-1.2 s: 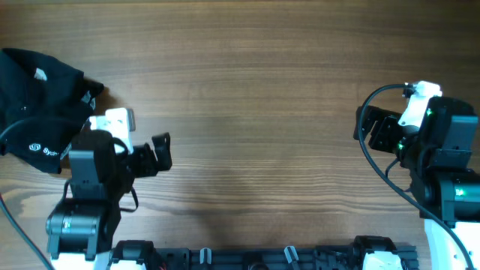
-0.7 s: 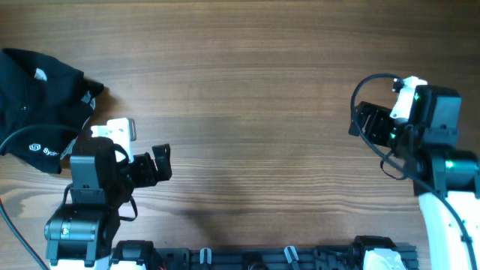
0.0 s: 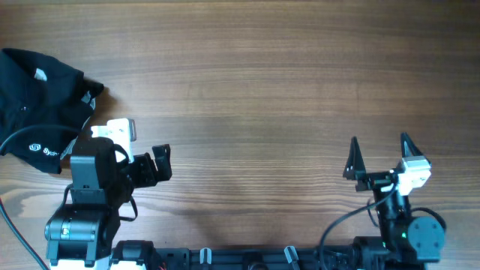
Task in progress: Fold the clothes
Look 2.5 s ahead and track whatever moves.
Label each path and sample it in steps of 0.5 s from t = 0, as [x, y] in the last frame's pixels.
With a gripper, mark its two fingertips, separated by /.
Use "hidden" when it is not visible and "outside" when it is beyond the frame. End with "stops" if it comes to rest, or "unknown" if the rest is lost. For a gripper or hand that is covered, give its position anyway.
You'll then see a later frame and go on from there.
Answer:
robot's right gripper: [354, 136]/[401, 132] [340, 140]/[382, 135] stops

